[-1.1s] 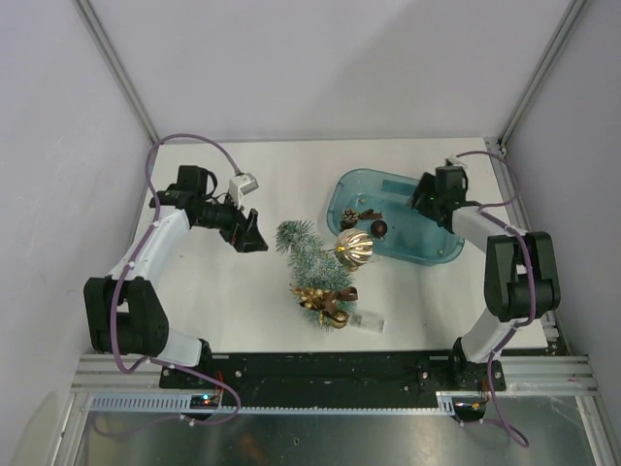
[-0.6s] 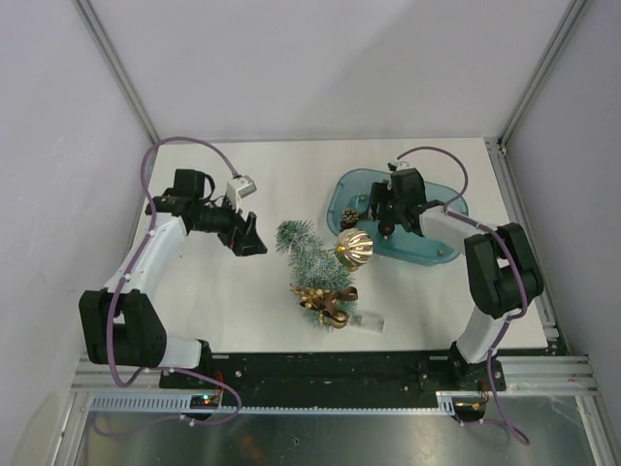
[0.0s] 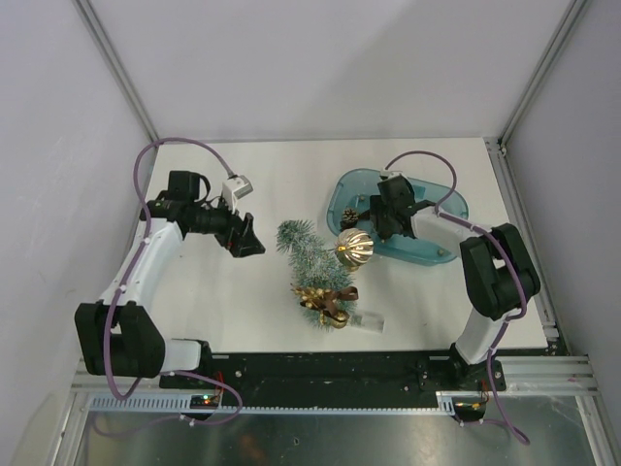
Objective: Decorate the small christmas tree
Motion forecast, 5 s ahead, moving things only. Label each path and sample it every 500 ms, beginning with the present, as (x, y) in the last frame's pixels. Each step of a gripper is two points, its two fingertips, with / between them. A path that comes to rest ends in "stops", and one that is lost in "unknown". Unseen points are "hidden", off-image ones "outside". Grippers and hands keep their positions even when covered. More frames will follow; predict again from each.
small brown ball ornament: (385, 231) (387, 230) (406, 202) (394, 223) (381, 246) (368, 269) (367, 269) (366, 268) (366, 268) (366, 271) (366, 274)
robot's right gripper: (377, 228)/(396, 227) (384, 229)/(397, 229) (403, 200)/(416, 202) (406, 254)/(417, 258) (378, 271)/(386, 274) (368, 265)/(375, 270) (369, 258)/(375, 263) (367, 259)/(372, 264) (367, 263)/(371, 268) (368, 268)/(373, 273) (367, 271)/(373, 275)

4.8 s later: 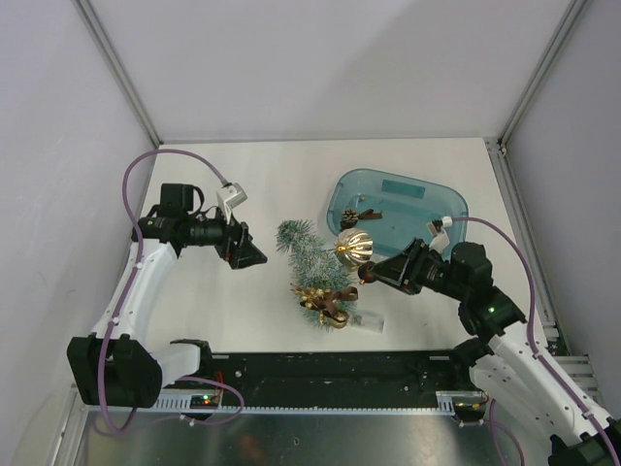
small brown ball ornament: (368, 272) (362, 278) (369, 271) (366, 274) (370, 272) (370, 273) (365, 273) (365, 271) (364, 272) (361, 280) (378, 288)

